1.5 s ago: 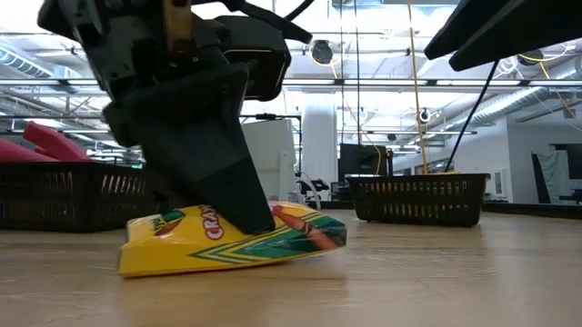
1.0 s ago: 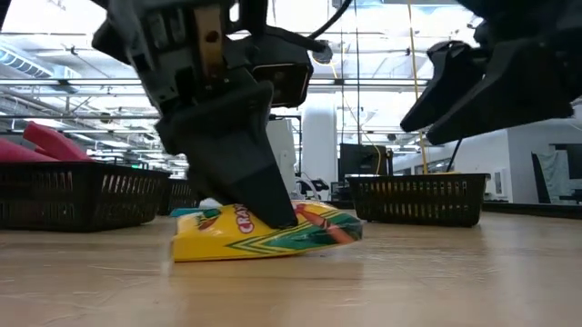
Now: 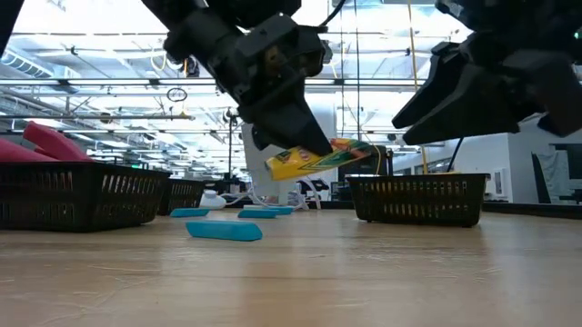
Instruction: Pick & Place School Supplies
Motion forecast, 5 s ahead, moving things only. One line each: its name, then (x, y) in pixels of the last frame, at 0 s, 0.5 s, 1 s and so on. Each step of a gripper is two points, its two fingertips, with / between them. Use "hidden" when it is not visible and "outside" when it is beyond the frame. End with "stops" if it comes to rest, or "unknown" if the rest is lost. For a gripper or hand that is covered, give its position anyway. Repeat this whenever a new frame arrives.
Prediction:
yellow crayon box: (318, 159) (331, 143) (344, 127) (363, 129) (384, 136) (397, 144) (404, 152) (407, 155) (407, 155) (408, 155) (416, 168)
robot's left gripper: (325, 158)/(326, 154) (347, 132)/(347, 128) (351, 121)/(351, 118) (364, 106)/(364, 102) (392, 122)/(393, 119) (403, 143)/(404, 142) (412, 152)/(412, 151) stops
robot's right gripper: (403, 139)/(395, 124) (380, 156)/(380, 140) (388, 159)/(389, 141) (415, 119)/(419, 105) (427, 117)/(427, 107) (452, 126)/(452, 117) (455, 129)/(454, 121) stops

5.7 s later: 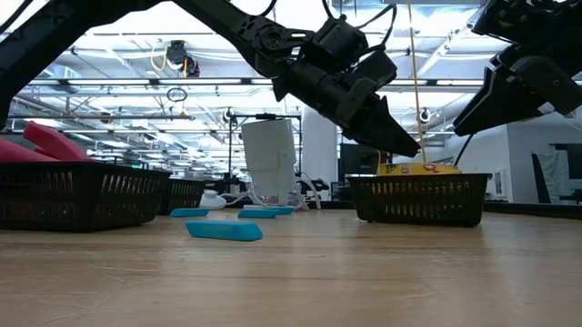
robot's left gripper: (414, 150)/(416, 148) (414, 150)/(416, 148) (414, 150)/(416, 147) (415, 149)/(417, 147) (416, 147)/(419, 144) (413, 146)/(418, 146) (364, 80)/(366, 79) (257, 73)/(253, 67) (204, 92)/(200, 83) (197, 97)/(193, 91) (186, 102)/(183, 92)
robot's right gripper: (455, 129)/(455, 122) (455, 129)/(455, 122) (455, 129)/(455, 122) (455, 129)/(454, 122) (456, 131)/(456, 124) (454, 132)/(454, 125) (433, 131)/(431, 123) (334, 74)/(332, 76) (255, 139)/(254, 137) (261, 125)/(259, 132) (258, 153)/(254, 157)

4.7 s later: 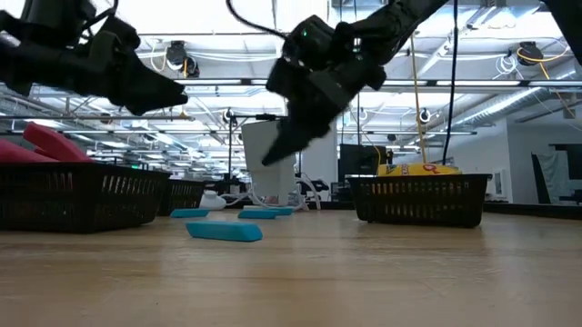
blue eraser: (257, 213) (257, 213) (257, 213) (257, 213) (257, 213) (257, 213) (257, 213) (257, 213) (236, 188) (214, 163) hidden
robot's left gripper: (189, 97)/(186, 88) (187, 110)/(183, 99) (213, 119)/(209, 109) (253, 158)/(255, 152) (256, 193)/(259, 191) (255, 204)/(257, 205) (255, 218)/(256, 221) (255, 219)/(255, 220) (255, 186)/(255, 187) (220, 160)/(221, 161) (178, 173)/(179, 174)
robot's right gripper: (264, 147)/(261, 153) (254, 151)/(251, 152) (264, 50)/(260, 55) (342, 59)/(336, 65) (355, 67)/(347, 71) (356, 68)/(348, 72) (356, 67)/(348, 71) (356, 68)/(348, 72) (356, 68)/(348, 72) (357, 70)/(349, 74) (359, 74)/(350, 77)

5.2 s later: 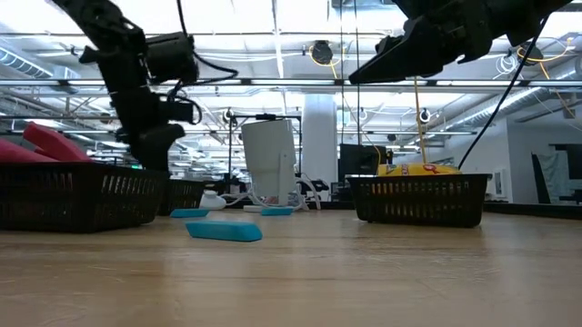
blue eraser: (189, 213) (189, 213) (189, 213) (189, 213) (189, 213) (189, 213) (189, 213) (190, 213) (208, 202) (185, 158) hidden
robot's left gripper: (166, 181)/(168, 182) (161, 187)/(167, 189) (176, 169)/(187, 169) (203, 166)/(211, 158) (207, 187)/(216, 181) (192, 197)/(202, 197) (187, 213)/(199, 215) (189, 215)/(195, 217) (200, 211)/(202, 211) (186, 155)/(188, 157) (156, 169)/(159, 170)

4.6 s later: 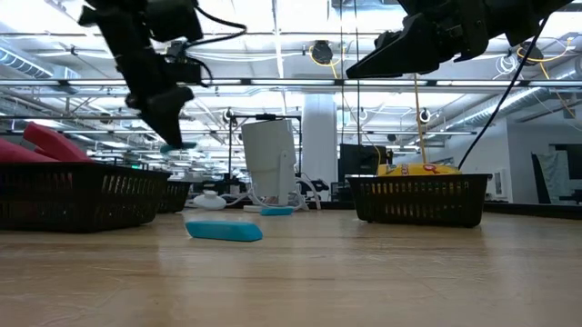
robot's left gripper: (180, 147)/(182, 148) (153, 172)/(156, 173) (142, 177)/(156, 181) (203, 157)/(214, 152) (251, 173)/(260, 171) (271, 200)/(281, 201) (272, 202)/(283, 202) (273, 203)/(285, 204) (271, 208)/(283, 210) (269, 216)/(279, 219) (266, 220)/(269, 221)

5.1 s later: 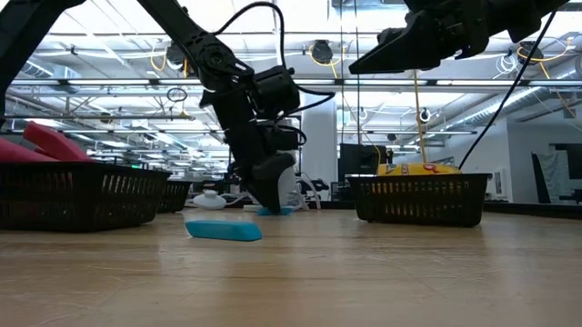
blue eraser: (274, 211) (238, 184) (198, 163) hidden hidden hidden hidden hidden hidden hidden hidden
robot's left gripper: (265, 219)/(267, 220) (239, 184)/(241, 186) (186, 164)/(188, 166) (157, 182)/(160, 183) (148, 183)/(161, 187) (170, 145)/(184, 147) (179, 99)/(175, 83) (170, 72)/(151, 56) (158, 55)/(133, 36) stops
robot's right gripper: (359, 65)/(351, 68) (360, 67)/(351, 70) (362, 70)/(353, 72) (360, 67)/(351, 70) (361, 68)/(352, 71) (354, 81)/(345, 87) (276, 85)/(264, 99) (195, 146)/(199, 167) (224, 206)/(233, 209) (212, 218)/(224, 222) (213, 235)/(219, 235)

